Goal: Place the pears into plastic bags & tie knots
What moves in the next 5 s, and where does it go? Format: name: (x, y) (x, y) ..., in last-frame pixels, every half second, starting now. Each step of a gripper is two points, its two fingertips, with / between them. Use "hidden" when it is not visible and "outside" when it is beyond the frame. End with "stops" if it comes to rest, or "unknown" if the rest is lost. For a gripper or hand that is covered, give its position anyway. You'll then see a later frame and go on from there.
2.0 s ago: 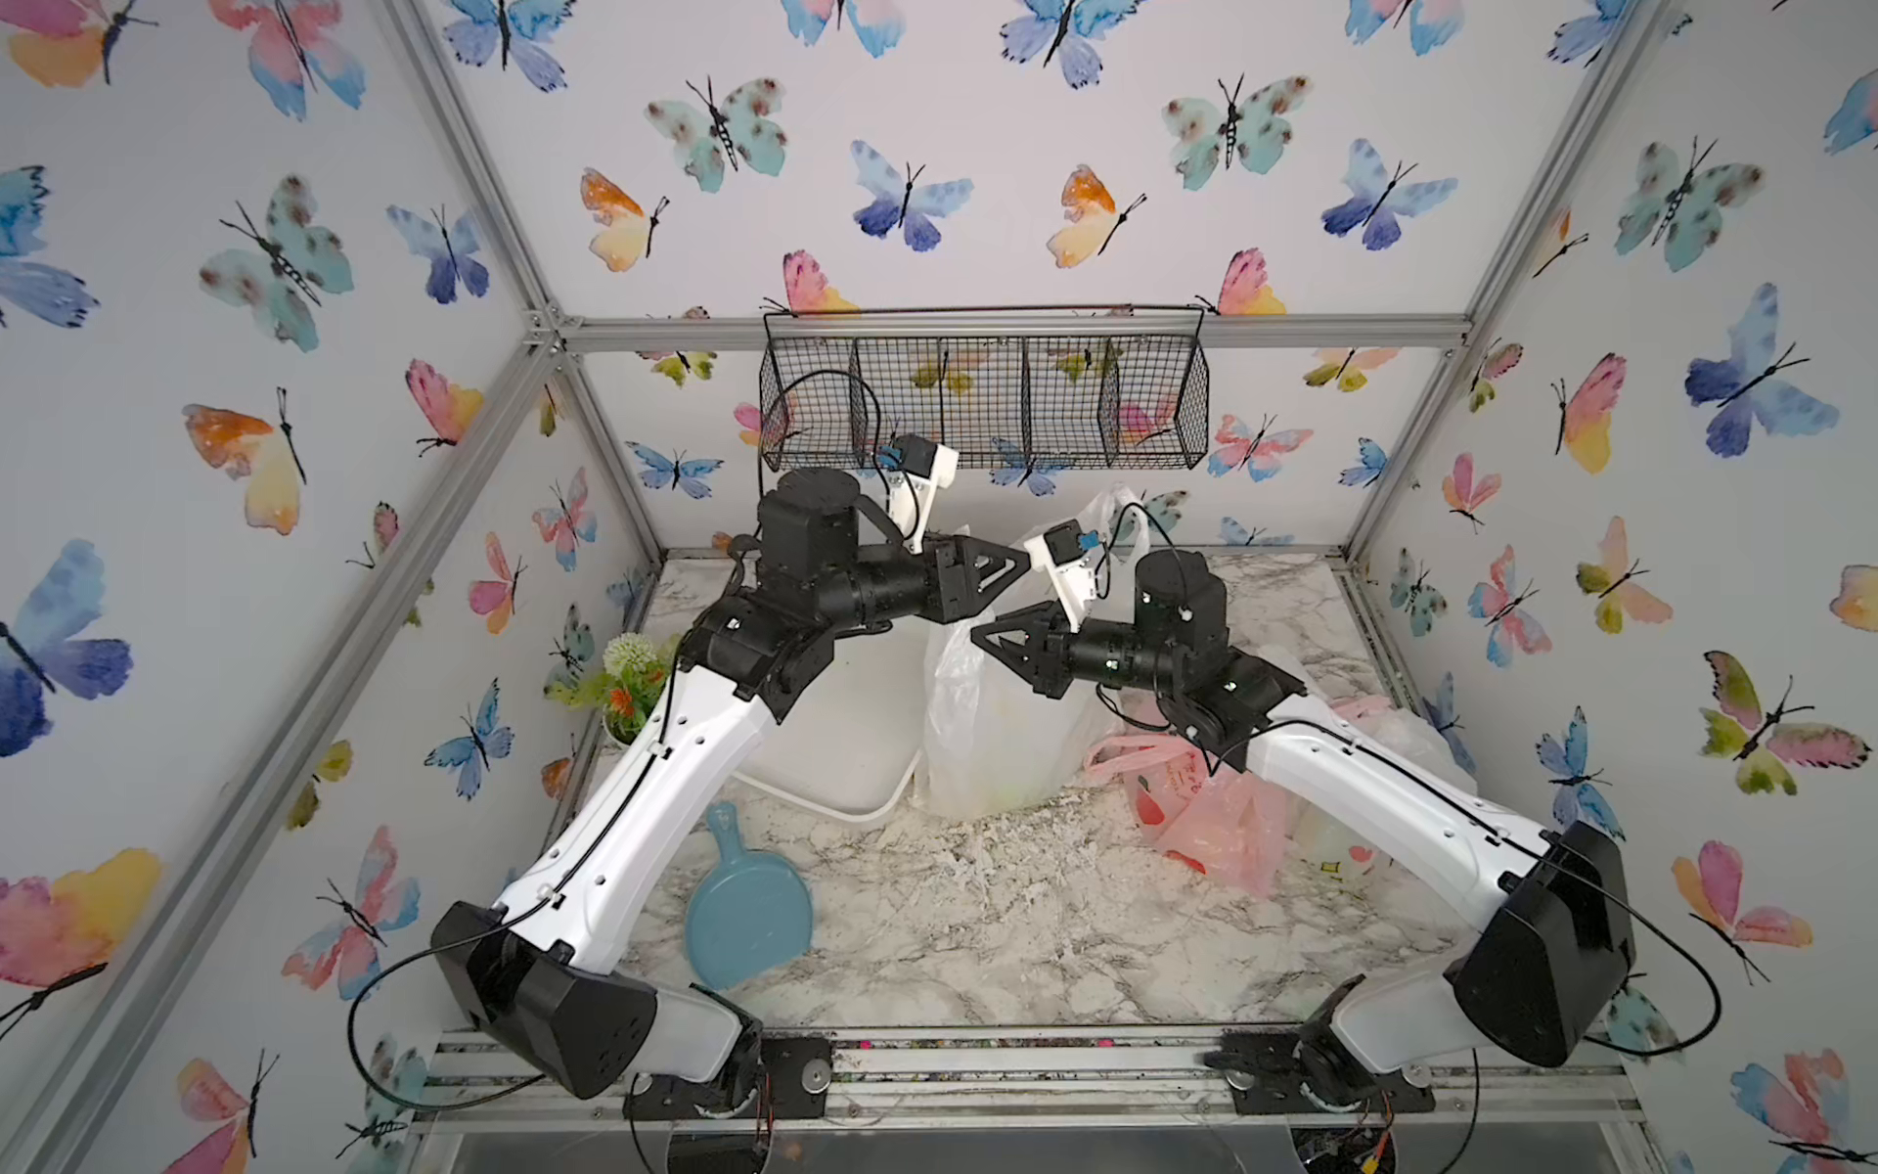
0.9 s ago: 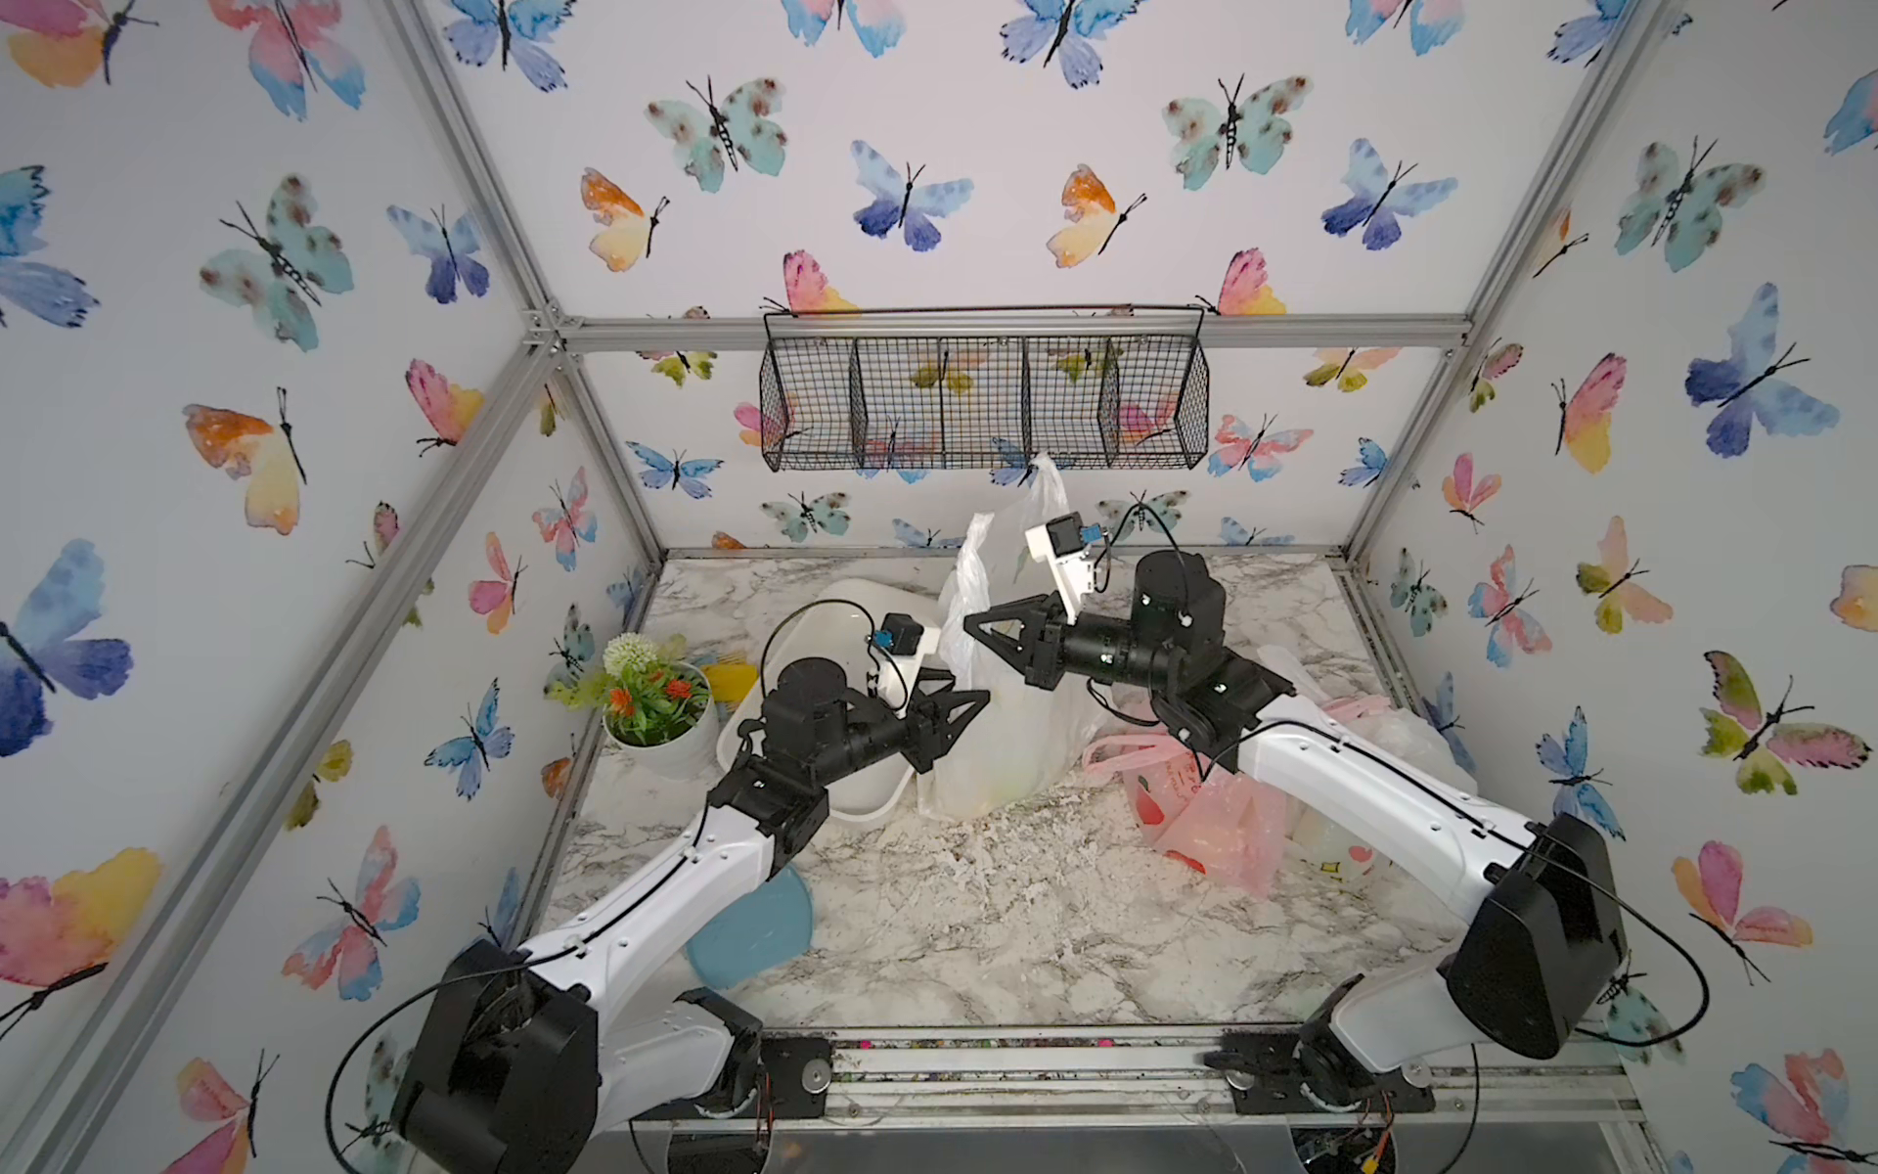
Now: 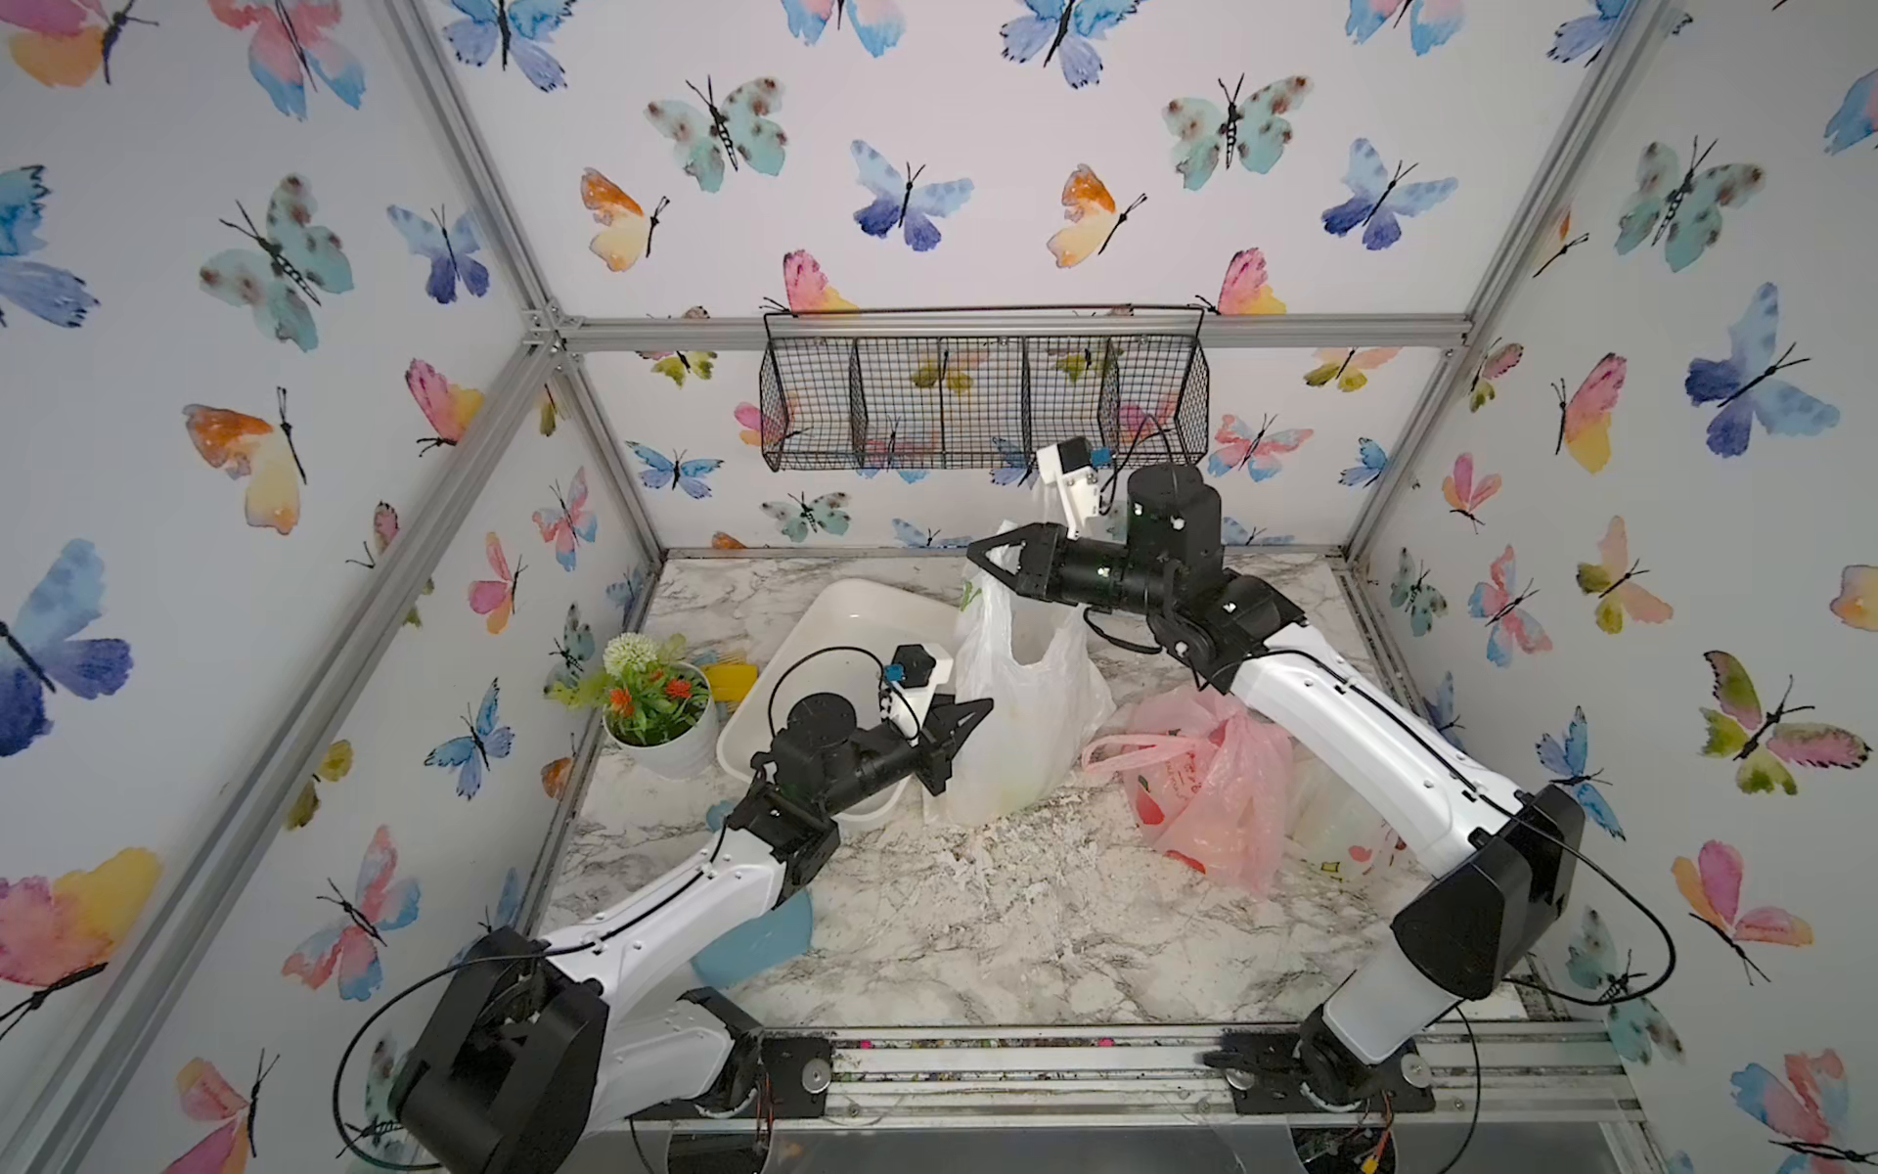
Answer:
left gripper: (989, 699)/(992, 707) (945, 610)/(1015, 660) (968, 596)/(1039, 649) (996, 606)/(1022, 626) (1002, 613)/(1008, 622) (1000, 620)/(1005, 629) (973, 604)/(976, 613) (965, 629)/(968, 637) (964, 641)/(967, 650) (967, 651)/(970, 660) (965, 663)/(968, 672)
right gripper: (965, 546)/(965, 555) (968, 561)/(968, 569) (965, 584)/(965, 596) (988, 551)/(988, 560) (1121, 527)/(1124, 546) (1090, 565)/(1092, 576) (1100, 557)/(1100, 566) (1067, 615)/(1067, 624) (1054, 585)/(1062, 600) (1056, 538)/(1062, 553) (1092, 511)/(1092, 519)

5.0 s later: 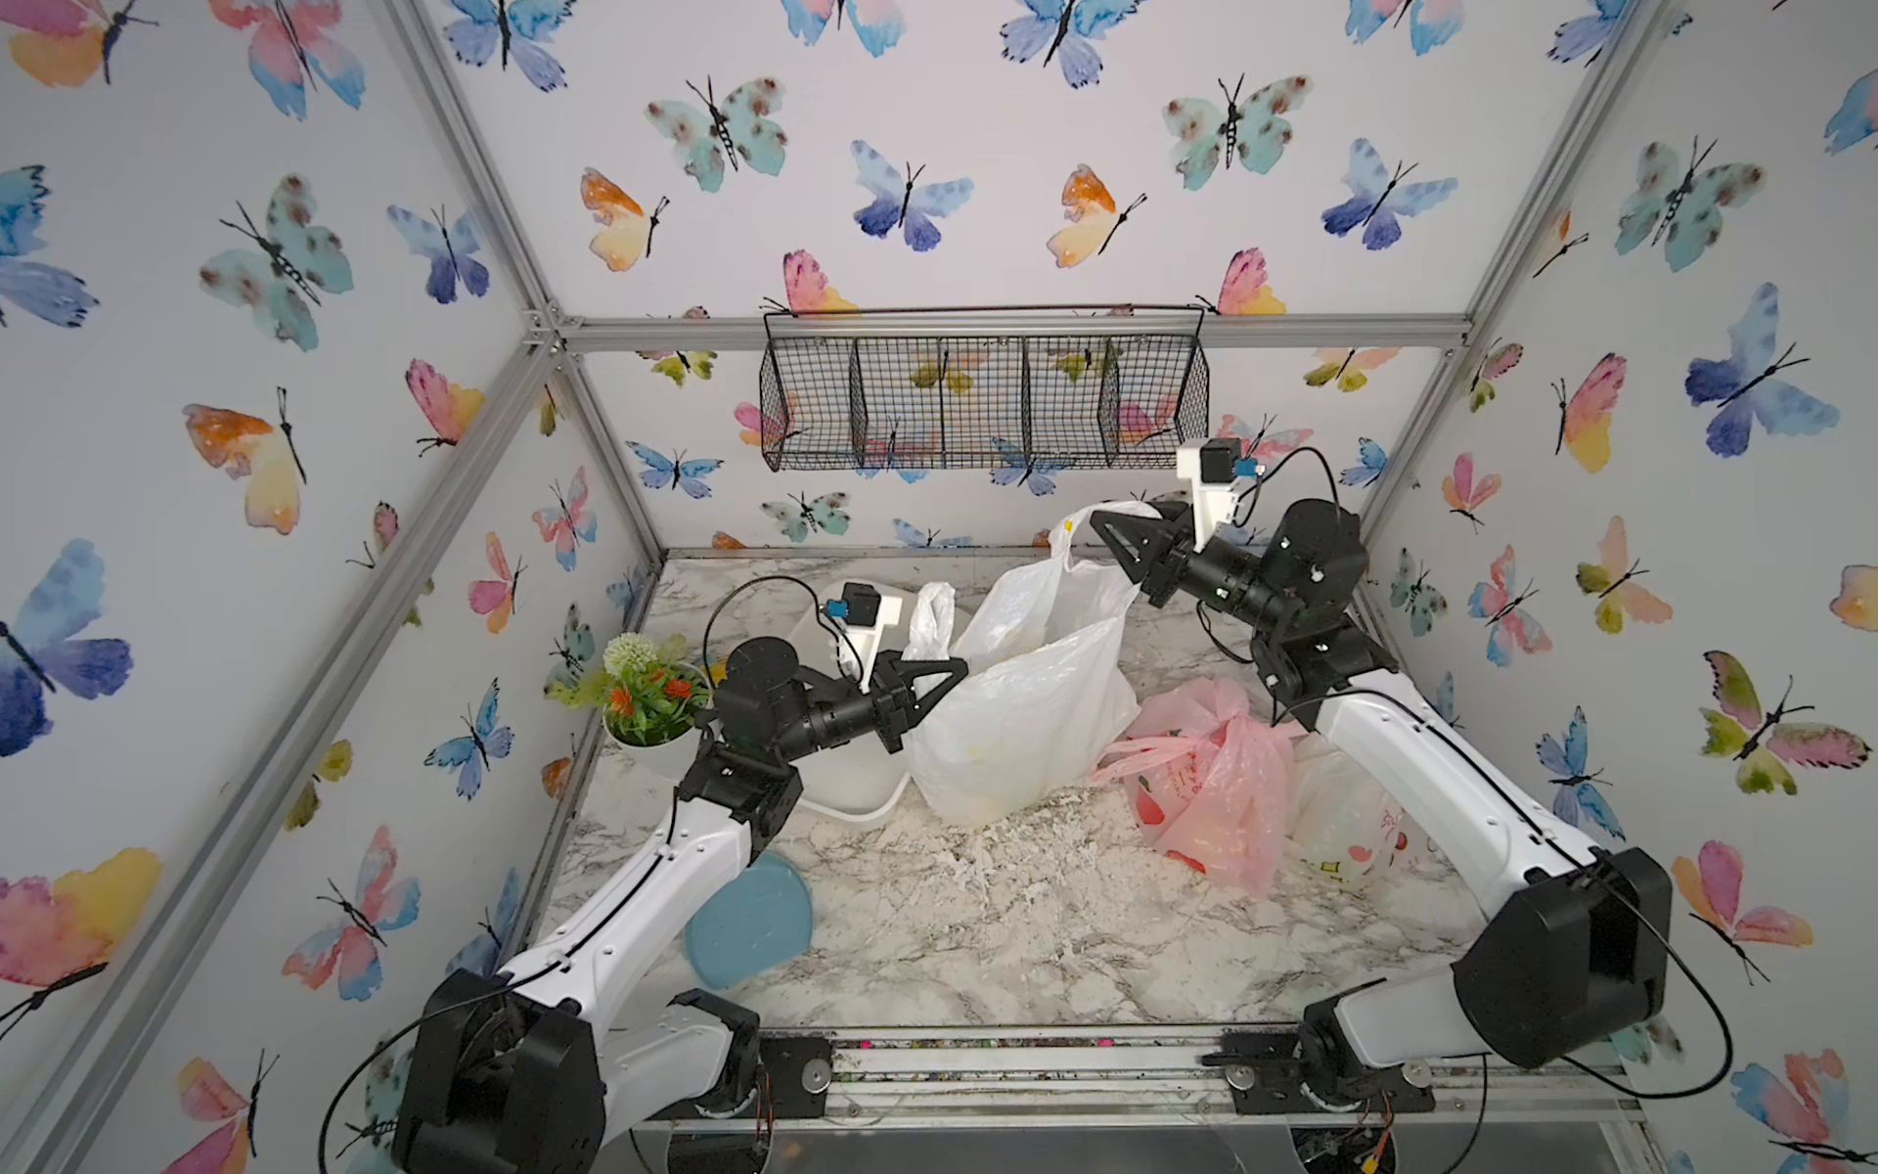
white plastic bag with pears: (1018, 684) (1008, 692) (997, 701) (991, 713) (1002, 743) (1010, 763) (1007, 758) (998, 740) (989, 684) (1027, 652) (1031, 650)
left gripper: (965, 663)/(968, 672) (962, 614)/(980, 627) (959, 565)/(991, 582) (967, 529)/(1005, 548) (1016, 545)/(1027, 557) (1045, 546)/(1045, 555) (1053, 553)/(1053, 562) (1056, 569)/(1056, 578) (933, 584)/(986, 625) (959, 663)/(1021, 728) (1020, 669)/(1065, 732)
right gripper: (1092, 511)/(1092, 519) (1078, 539)/(1078, 548) (1064, 567)/(1064, 576) (1048, 595)/(1048, 604) (1023, 623)/(1023, 632) (1048, 599)/(1014, 643) (1067, 575)/(1024, 628) (1059, 575)/(1039, 605) (1030, 517)/(1027, 525) stops

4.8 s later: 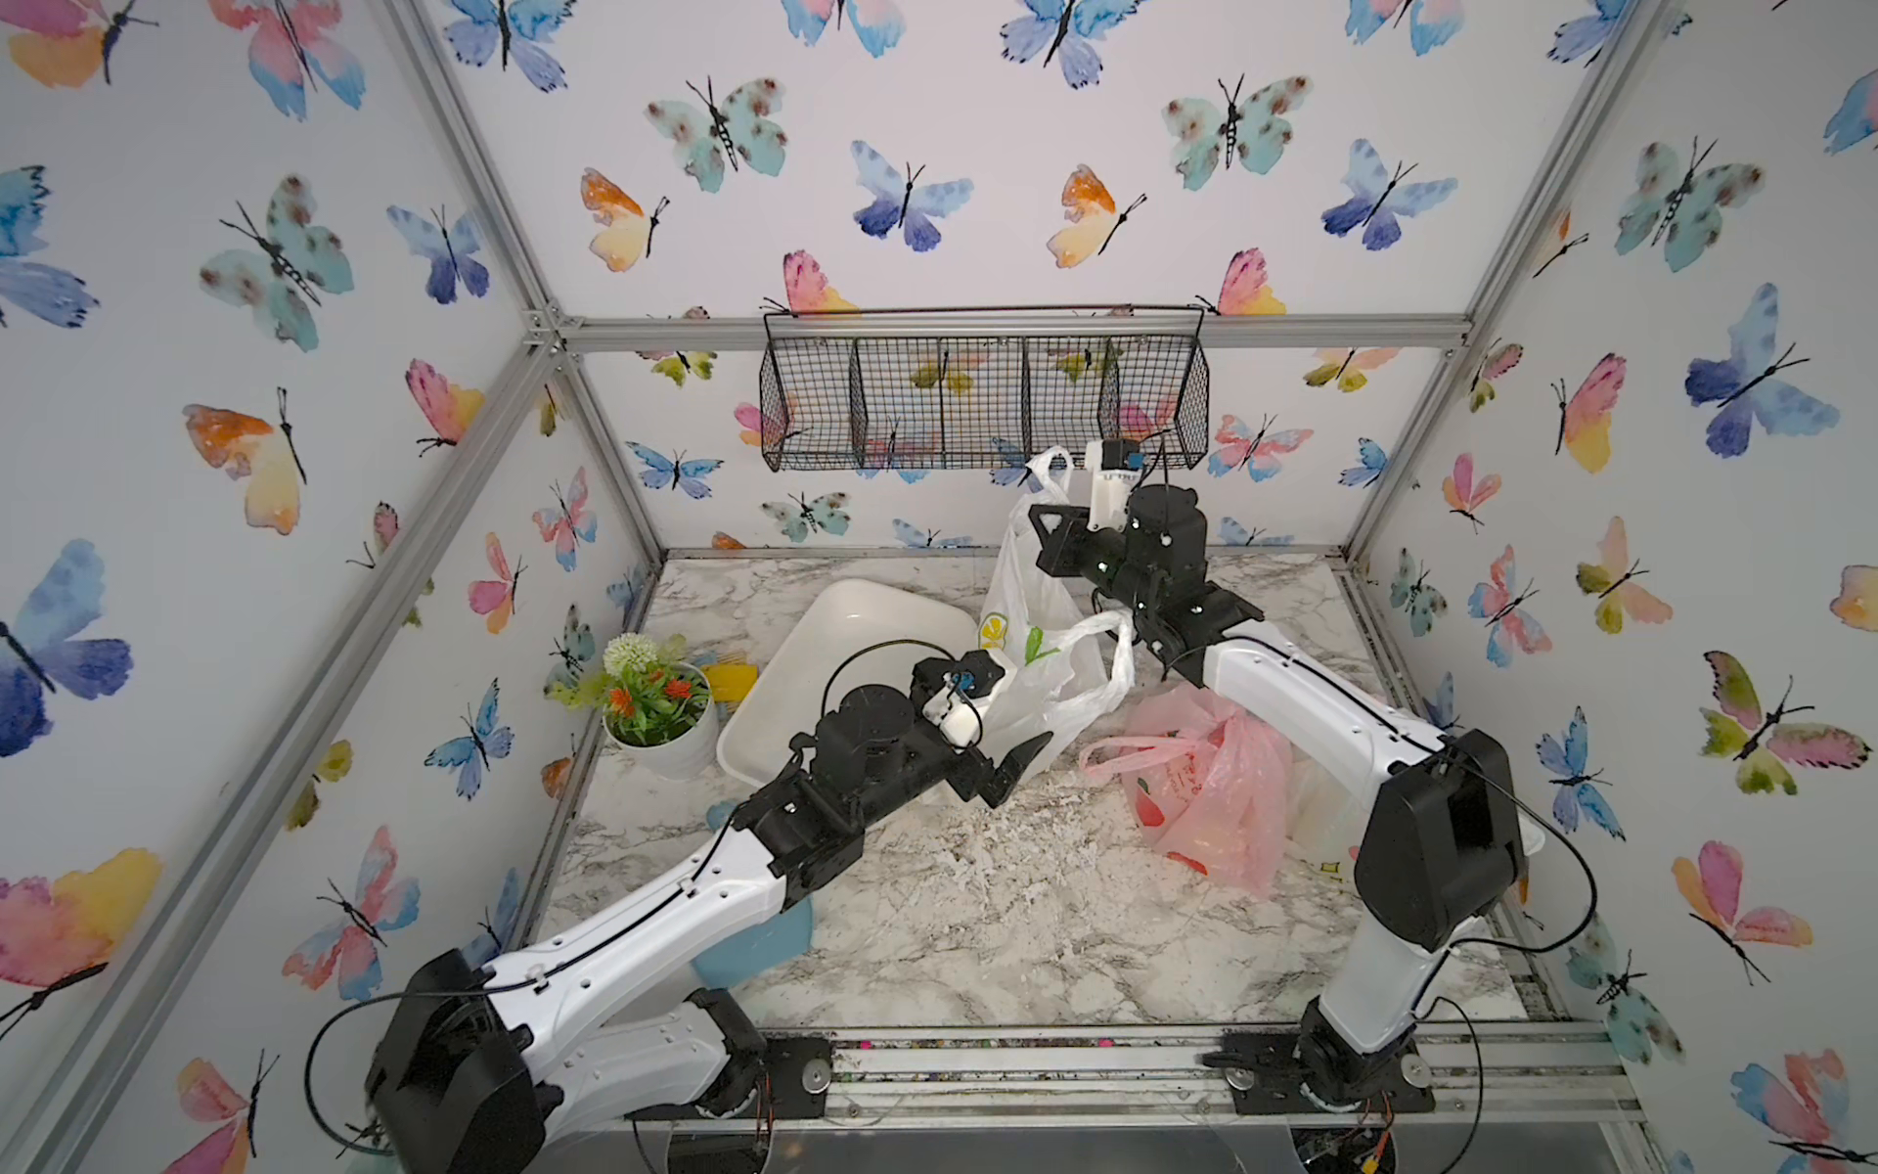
white plastic bag with pears: (1030, 652) (1033, 649) (1018, 652) (1018, 696) (1018, 740) stops
left gripper: (998, 669)/(1051, 737) (1053, 669)/(1086, 725) (983, 625)/(1001, 640) (977, 665)/(987, 677) (971, 704)/(974, 713) (980, 699)/(985, 705) (975, 693)/(981, 699) (974, 693)/(980, 699) (965, 696)/(985, 710) (938, 637)/(994, 682) (968, 643)/(1009, 672)
right gripper: (1033, 505)/(1030, 514) (1030, 505)/(1027, 514) (1048, 519)/(1045, 528) (1070, 565)/(1068, 575) (1092, 610)/(1092, 622) (1015, 547)/(1017, 556) (974, 557)/(974, 565) (976, 578)/(976, 587) (977, 596)/(977, 605) (958, 601)/(958, 609) (949, 599)/(949, 608)

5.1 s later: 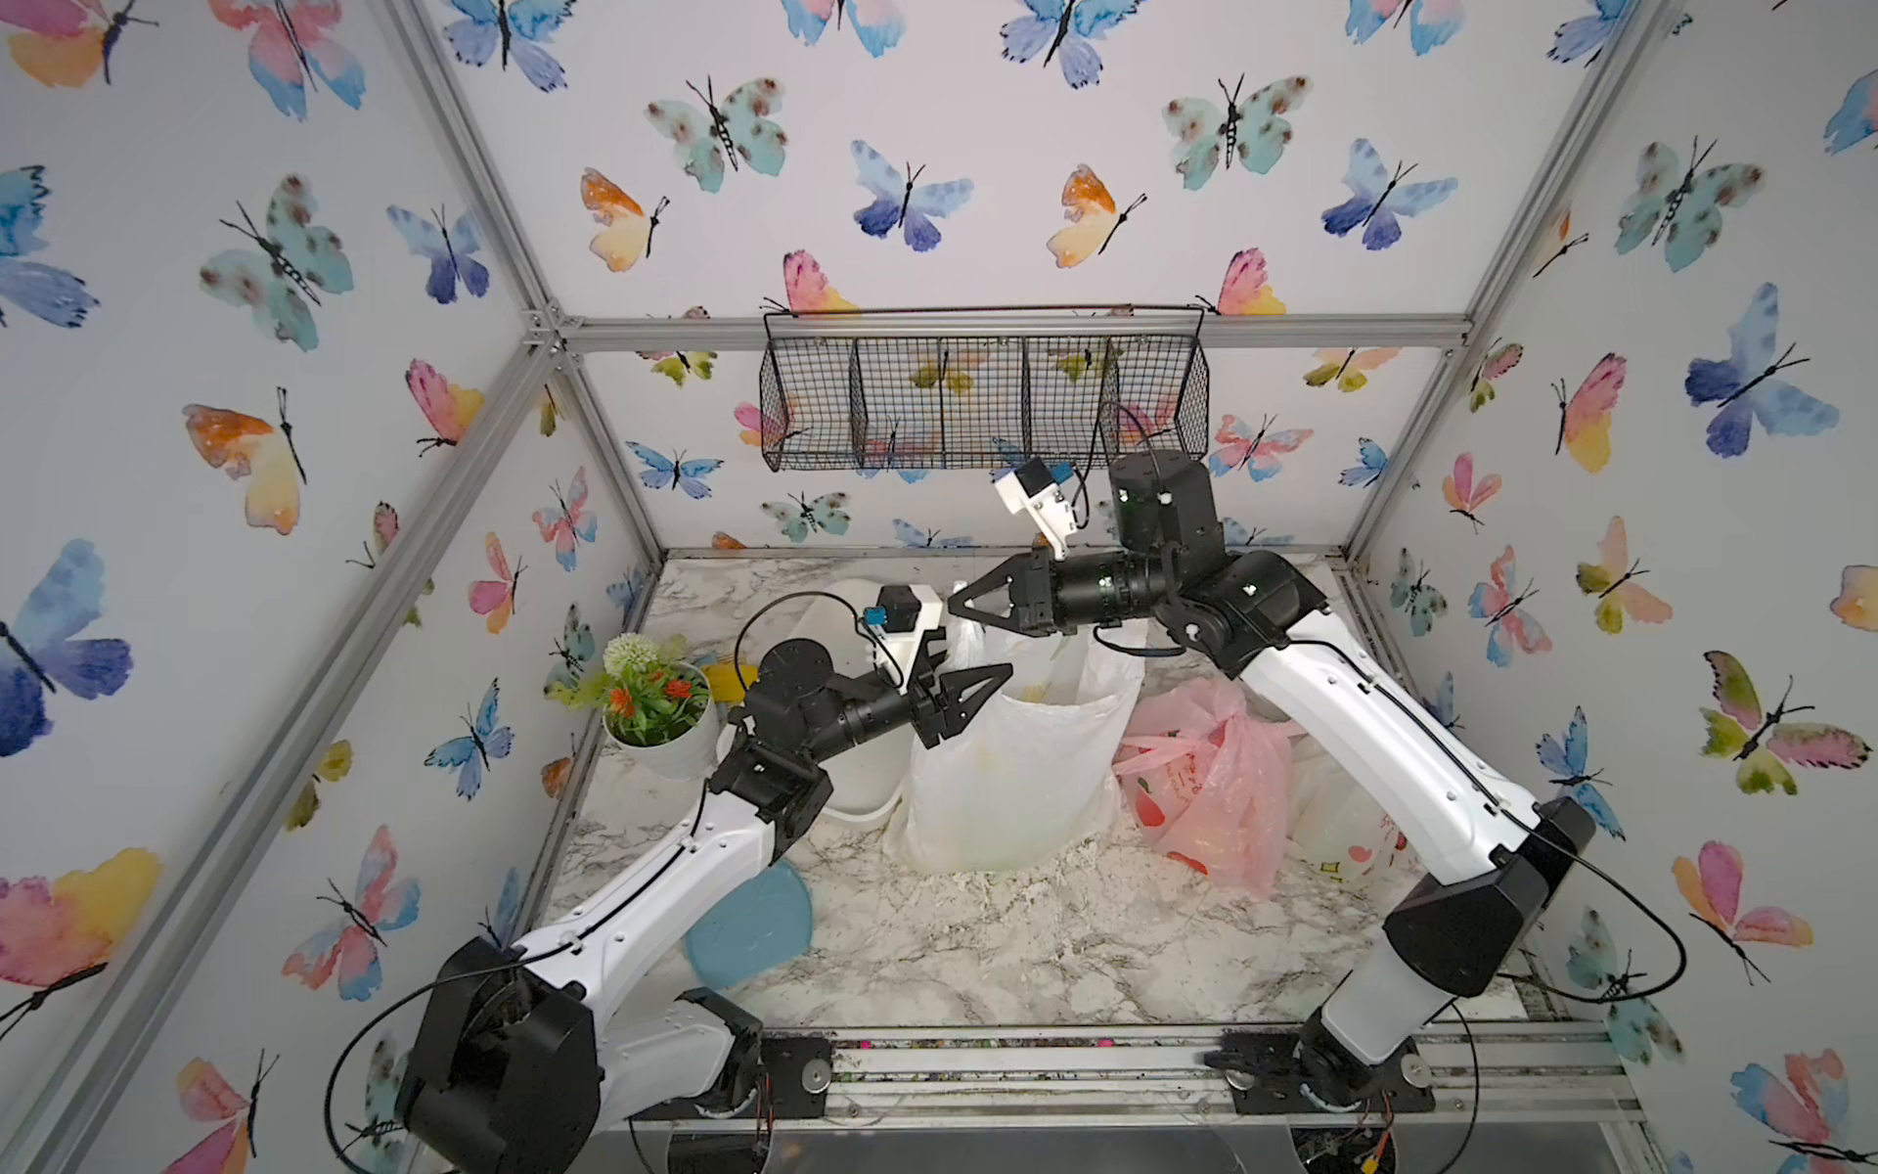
left gripper: (977, 649)/(1012, 672) (991, 644)/(1009, 659) (997, 639)/(1002, 648) (991, 639)/(993, 647) (995, 643)/(996, 652) (999, 647)/(999, 656) (1001, 657)/(1001, 666) (994, 686)/(1003, 704) (994, 669)/(994, 687) (995, 653)/(993, 666) (994, 644)/(994, 653)
right gripper: (948, 599)/(948, 608) (972, 575)/(972, 584) (1021, 579)/(1021, 589) (1083, 630)/(1086, 641) (1062, 634)/(1064, 644) (1041, 638)/(1042, 647) (1011, 651)/(1011, 660) (999, 666)/(999, 675) (986, 672)/(991, 683) (993, 672)/(991, 686) (988, 650)/(983, 662)

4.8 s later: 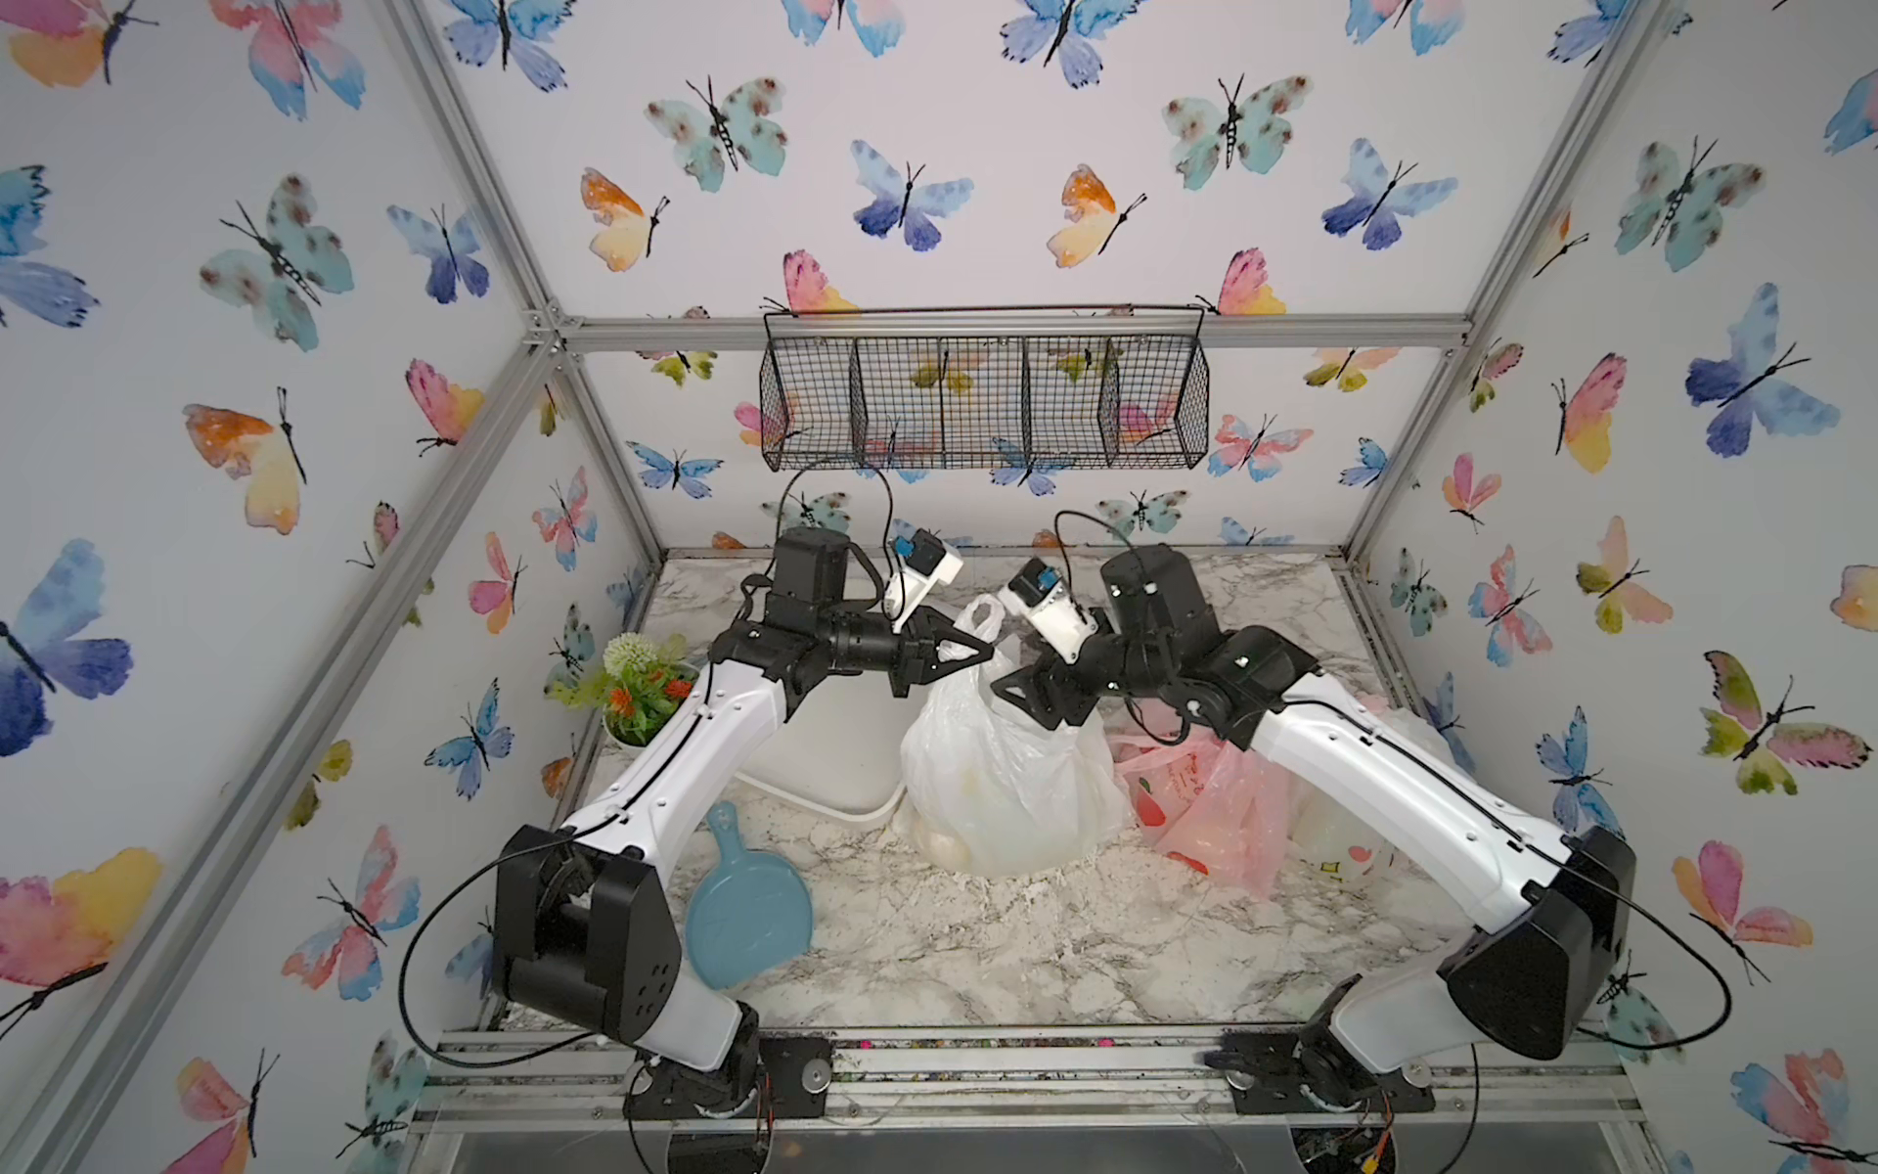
right gripper: (1001, 672)/(992, 687) (969, 616)/(970, 626) (977, 602)/(979, 611) (1008, 609)/(1009, 618) (1002, 657)/(1002, 665) (988, 674)/(988, 683) (984, 680)/(984, 689) (981, 683)/(981, 692) (985, 670)/(980, 693) (992, 653)/(980, 693) (995, 647)/(978, 694)

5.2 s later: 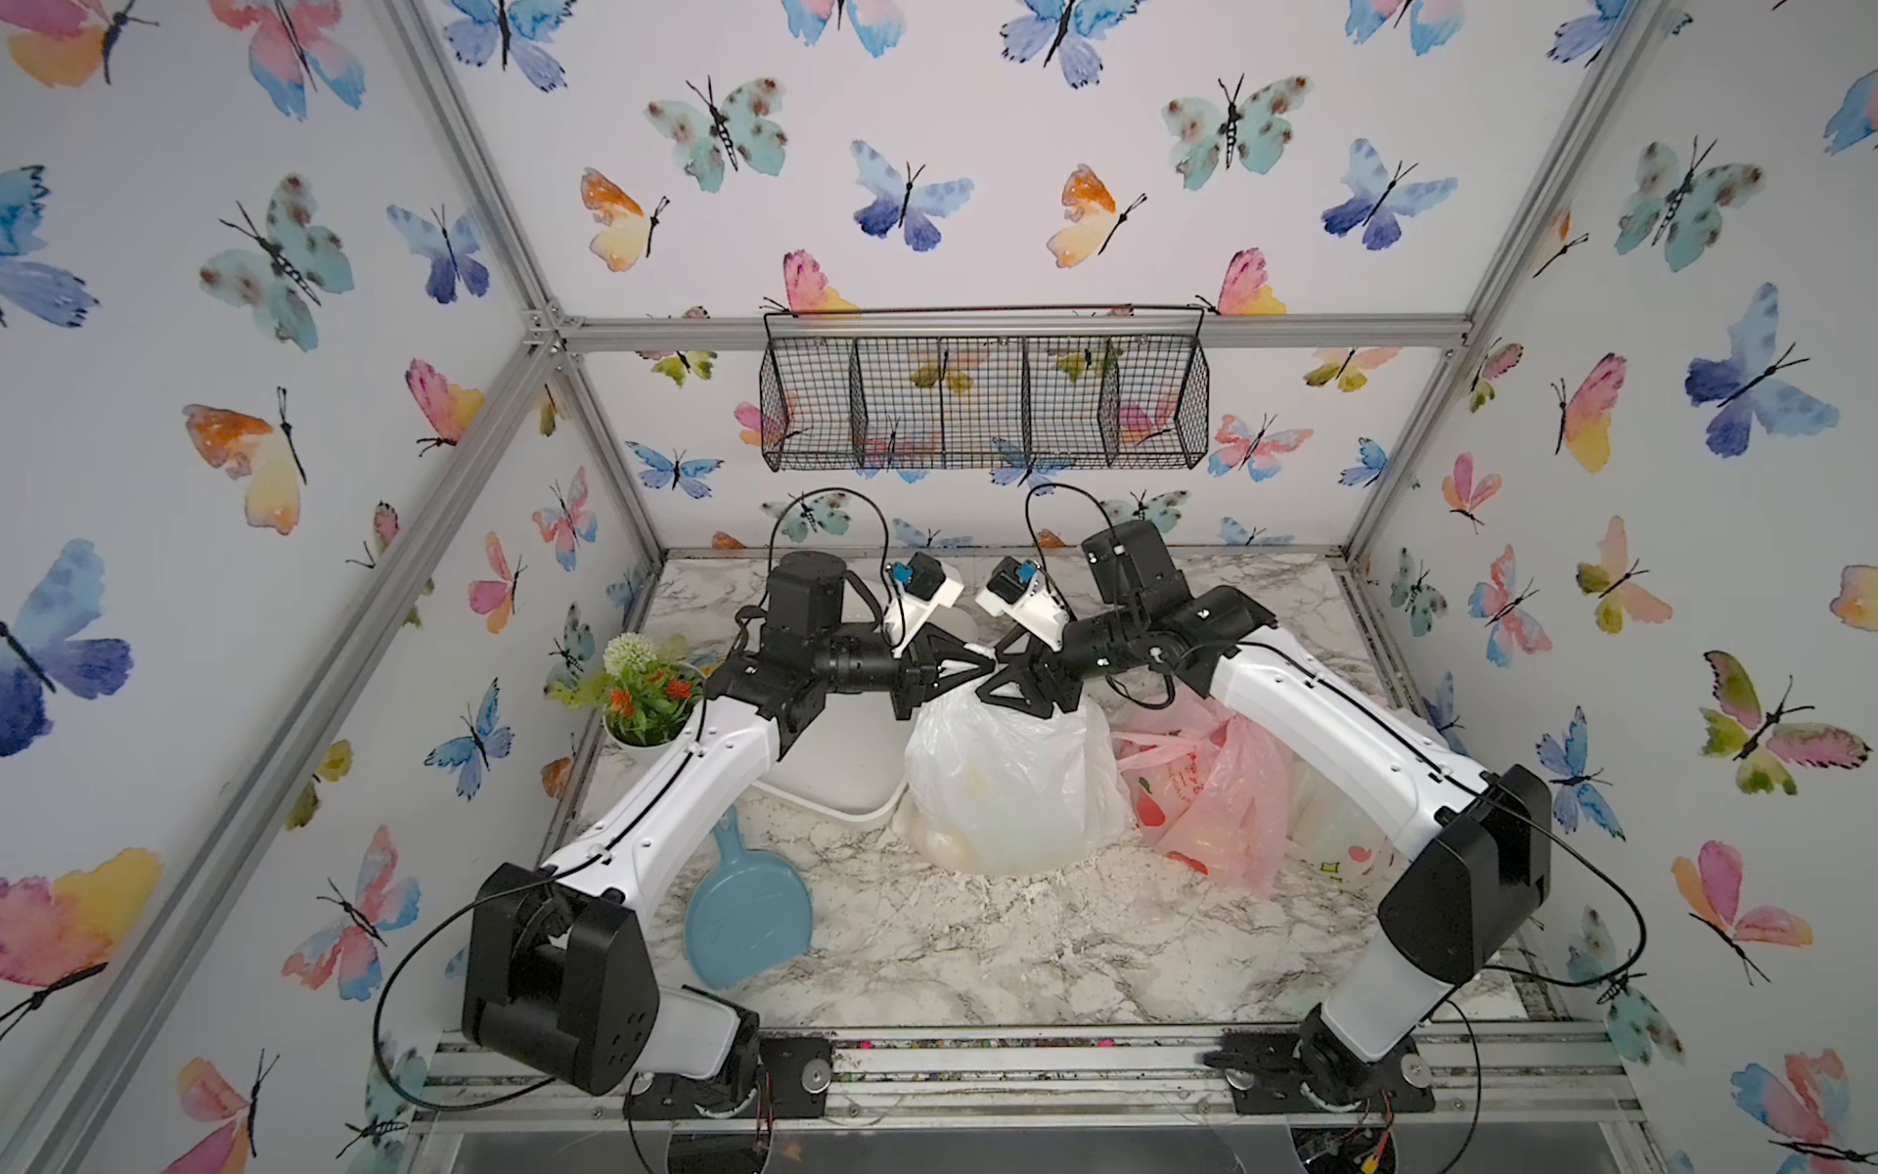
left gripper: (995, 660)/(995, 669) (998, 663)/(998, 672) (991, 651)/(996, 678) (939, 672)/(974, 722) (1010, 725)/(1033, 747) (1010, 736)/(1040, 769) (1002, 694)/(1018, 724) (1006, 687)/(1012, 713) (945, 646)/(965, 675) (974, 652)/(991, 679) (988, 647)/(1001, 672)
right gripper: (995, 649)/(977, 696) (992, 657)/(983, 696) (994, 666)/(991, 685) (998, 657)/(995, 666) (1025, 639)/(1022, 649) (1041, 641)/(1040, 655) (1036, 649)/(1038, 663) stops

